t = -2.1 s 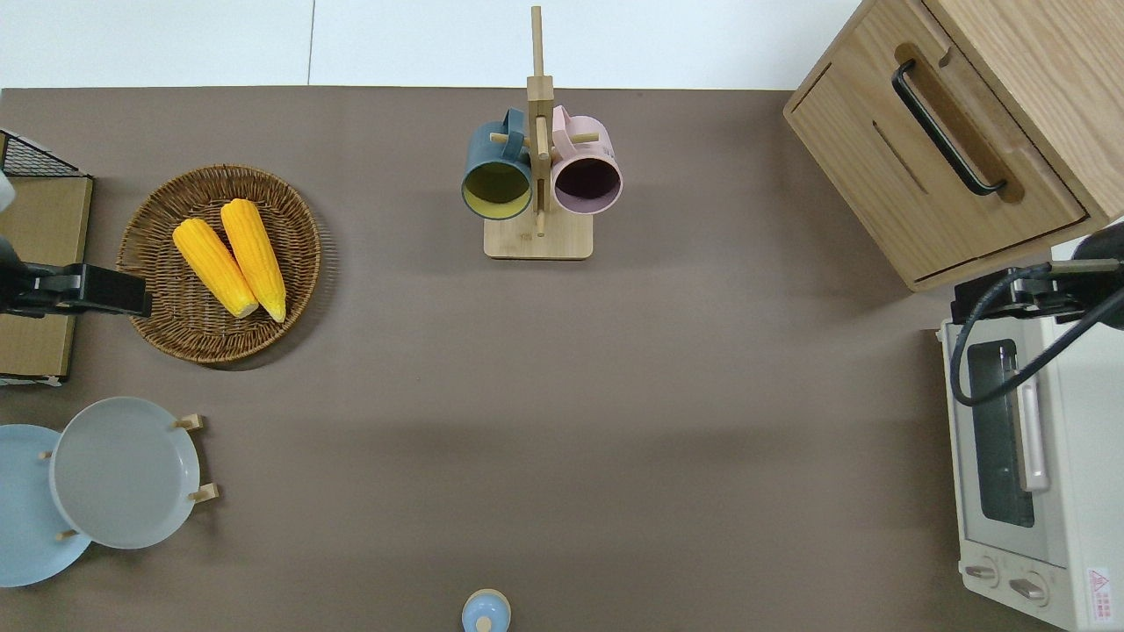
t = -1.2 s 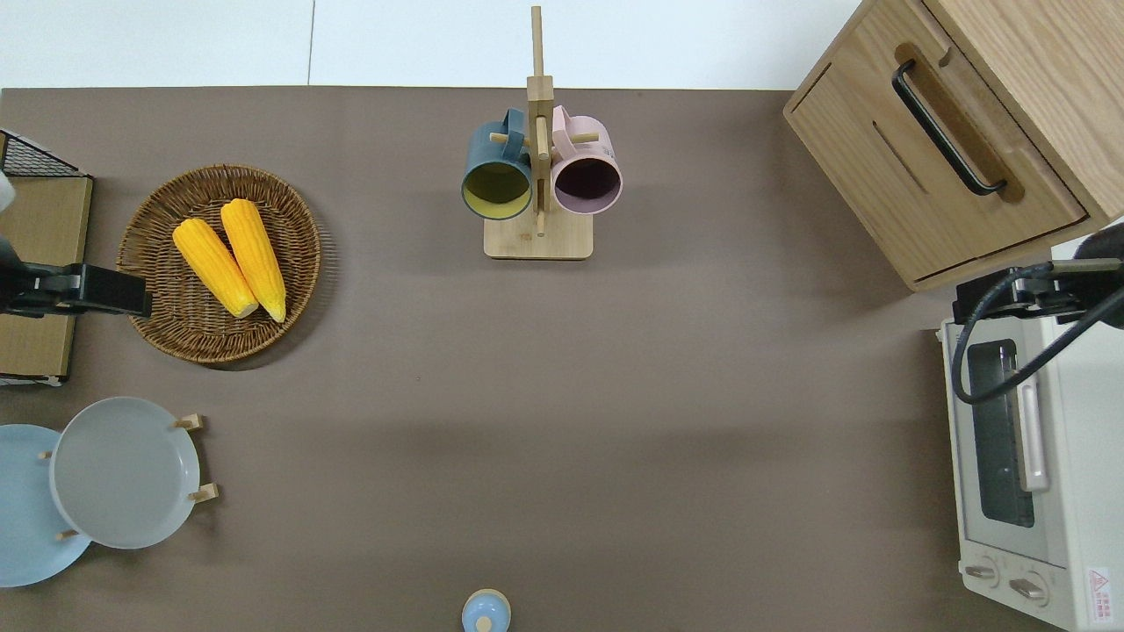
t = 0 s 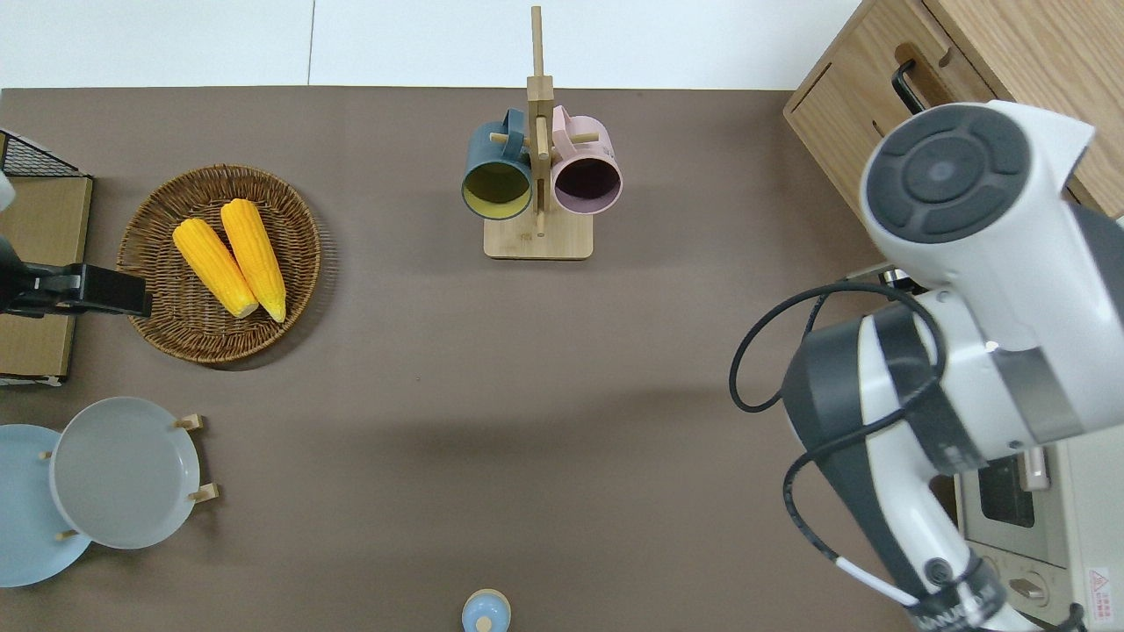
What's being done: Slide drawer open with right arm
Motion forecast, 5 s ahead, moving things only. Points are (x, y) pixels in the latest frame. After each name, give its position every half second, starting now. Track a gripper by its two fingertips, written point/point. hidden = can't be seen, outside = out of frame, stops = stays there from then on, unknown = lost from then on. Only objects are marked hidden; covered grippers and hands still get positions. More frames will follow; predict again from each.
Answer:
wooden drawer with black handle: (1071, 61) (1071, 61) (1071, 61) (1071, 61) (1071, 61) (1071, 61) (1071, 61) (1060, 67) (1022, 87) (984, 109) (933, 140)
small green carton: hidden hidden hidden hidden hidden hidden hidden (1019, 121) (990, 137) (954, 157) (906, 186)
right gripper: (864, 290)/(864, 307) (902, 225)/(897, 240) (939, 161)/(930, 173) (964, 114)/(951, 125) (963, 104)/(951, 117) (964, 114)/(952, 125) (959, 125)/(949, 133) (947, 133)/(938, 140) (907, 156)/(899, 163) (867, 178)/(860, 186) (811, 209)/(804, 218)

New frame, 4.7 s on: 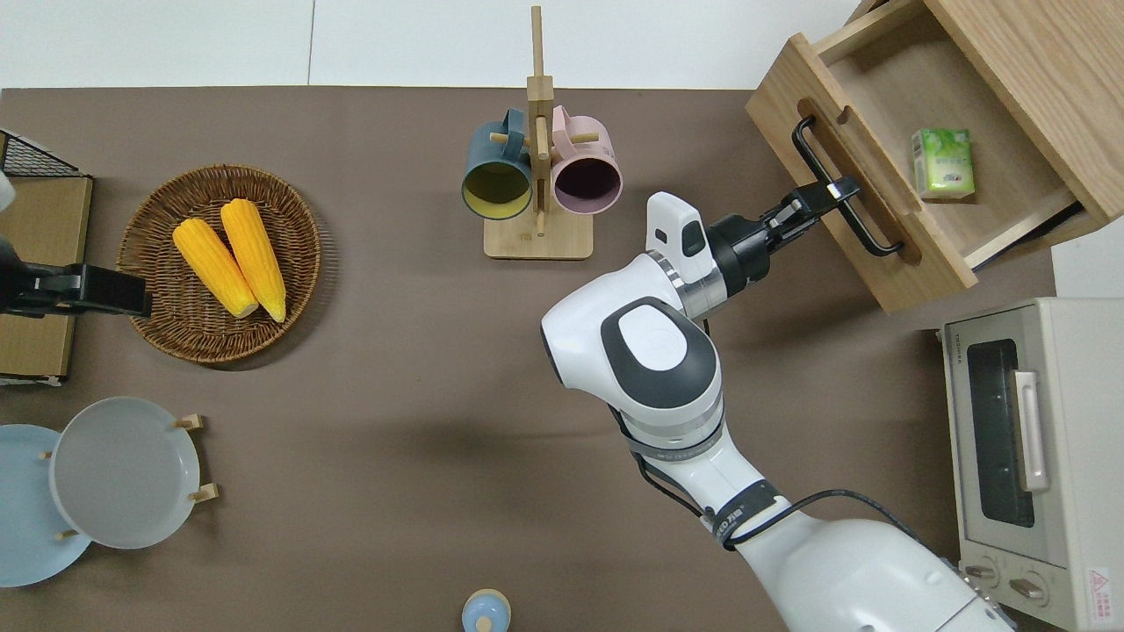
wooden drawer with black handle: (973, 116) (915, 150) (883, 169) (881, 172) stops
small green carton: (943, 163) (888, 196) (859, 214) stops
right gripper: (855, 184)/(848, 193) (792, 221)/(785, 230) (757, 241)/(752, 249) (746, 238)/(741, 247) (735, 235)/(731, 245) (727, 235)/(724, 245) (735, 245)/(730, 256) (767, 273)/(761, 284) (819, 285)/(816, 300) (882, 292)/(882, 310) (929, 283)/(931, 302)

